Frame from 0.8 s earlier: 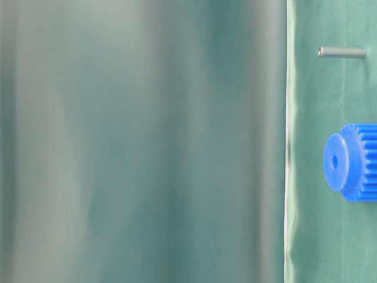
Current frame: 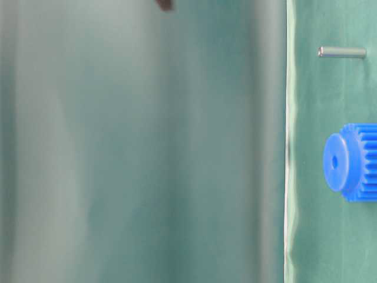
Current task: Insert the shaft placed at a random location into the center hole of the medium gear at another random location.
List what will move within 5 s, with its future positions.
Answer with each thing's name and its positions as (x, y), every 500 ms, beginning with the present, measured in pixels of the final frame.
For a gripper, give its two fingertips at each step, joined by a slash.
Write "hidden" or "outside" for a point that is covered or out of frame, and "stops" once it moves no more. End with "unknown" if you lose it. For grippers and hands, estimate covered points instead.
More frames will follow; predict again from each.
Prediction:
metal shaft: (342, 52) (342, 52) (342, 52) (341, 52) (333, 54) (305, 60) (296, 101) (295, 148) (305, 161) (322, 162) (334, 162)
black gripper: (168, 9)/(165, 7) (252, 31)/(241, 29) (336, 53)/(316, 50) (326, 57)/(315, 55) (313, 62)/(309, 60) (285, 68)/(282, 66) (275, 109)/(272, 108) (274, 156)/(271, 154) (283, 171)/(281, 169) (301, 172)/(298, 170) (313, 173)/(310, 171)

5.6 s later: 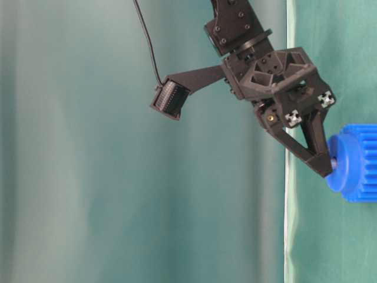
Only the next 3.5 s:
black gripper: (328, 174)/(324, 172) (330, 172)/(320, 170) (293, 178)/(279, 169) (264, 154)/(253, 146) (250, 88)/(241, 85) (224, 28)/(220, 34) stops

